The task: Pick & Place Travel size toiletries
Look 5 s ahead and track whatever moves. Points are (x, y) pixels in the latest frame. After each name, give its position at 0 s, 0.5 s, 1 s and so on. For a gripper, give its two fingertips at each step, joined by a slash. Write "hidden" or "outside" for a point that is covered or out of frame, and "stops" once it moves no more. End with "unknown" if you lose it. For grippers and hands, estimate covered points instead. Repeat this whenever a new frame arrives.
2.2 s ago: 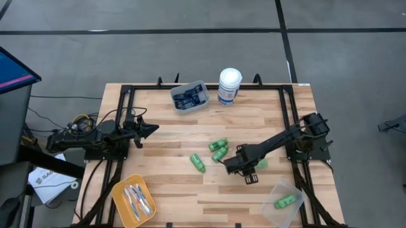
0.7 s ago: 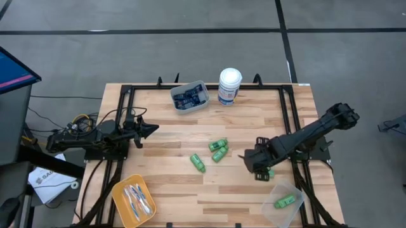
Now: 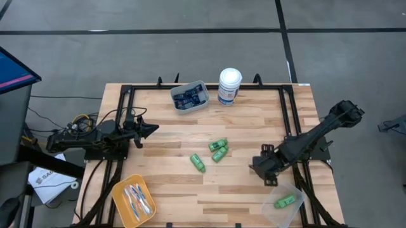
small green bottle: hidden hidden hidden (276, 185) hidden hidden hidden hidden (276, 194) stops
robot's right gripper: (262, 174)/(262, 163) (264, 178)/(260, 167) (259, 175)/(258, 170) (260, 180)/(259, 174) (281, 199)/(280, 192) (283, 202)/(280, 195) (281, 202)/(278, 195) (278, 204)/(273, 193) (237, 161)/(235, 150) (229, 145)/(227, 136) (225, 147)/(223, 140)

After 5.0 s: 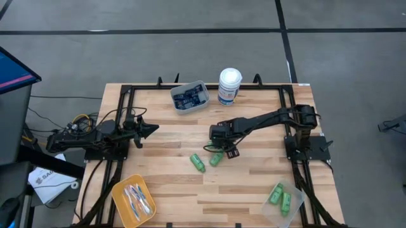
small green bottle: (217, 144) (216, 141) (212, 148) (209, 154) (209, 155) (208, 154) (206, 152) (203, 149) stops
small green bottle: (217, 158) (217, 158) (217, 158) (217, 158) (217, 158) (216, 157) (213, 157) (211, 158) (211, 157) (219, 158) (249, 180)
robot's right gripper: (225, 147)/(223, 140) (223, 146)/(222, 141) (223, 142)/(222, 138) (228, 145)/(228, 143) (222, 155)/(216, 148) (223, 152)/(217, 148) (223, 154)/(218, 149) (221, 154)/(218, 151) (220, 154)/(219, 151) (227, 155)/(225, 152) (263, 181)/(262, 178)

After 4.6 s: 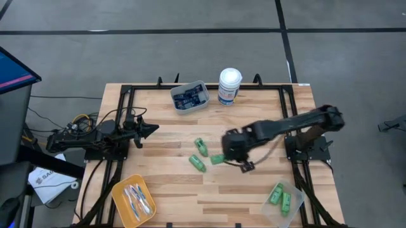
small green bottle: (220, 158) (257, 185) (276, 205) (278, 209) (274, 208) (273, 209) stops
robot's right gripper: (232, 158)/(231, 155) (271, 188)/(270, 184) (293, 211)/(293, 207) (294, 217)/(294, 213) (290, 215)/(290, 211) (289, 216)/(289, 210) (261, 189)/(262, 178) (219, 150)/(221, 142) (209, 153)/(209, 144) stops

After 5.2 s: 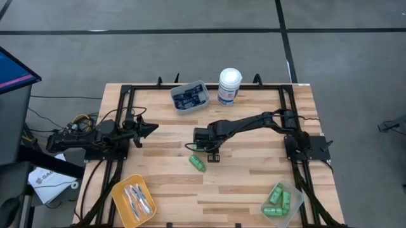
small green bottle: (203, 148) (221, 160) (259, 183) (281, 197) (284, 199) (286, 201) (289, 201) stops
robot's right gripper: (210, 151)/(210, 147) (231, 162)/(231, 158) (271, 191)/(272, 187) (301, 208)/(303, 205) (298, 205)/(300, 202) (298, 208)/(302, 202) (279, 193)/(284, 183) (218, 163)/(223, 156) (201, 171)/(206, 162) stops

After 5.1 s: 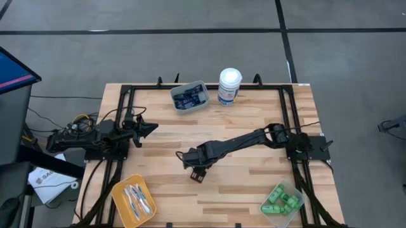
robot's right gripper: (200, 171)/(205, 162) (202, 172)/(207, 164) (205, 168)/(207, 164) (207, 168)/(208, 165) (238, 185)/(239, 182) (278, 218)/(280, 214) (297, 225)/(300, 222) (288, 224)/(291, 220) (278, 219)/(284, 209) (234, 140)/(237, 135) (242, 118)/(242, 118)

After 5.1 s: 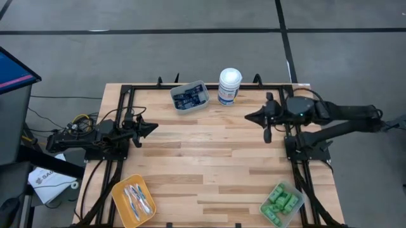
robot's right gripper: (245, 118)/(245, 118) (255, 121)/(255, 121) (259, 122)/(259, 122) (254, 132)/(254, 132) stops

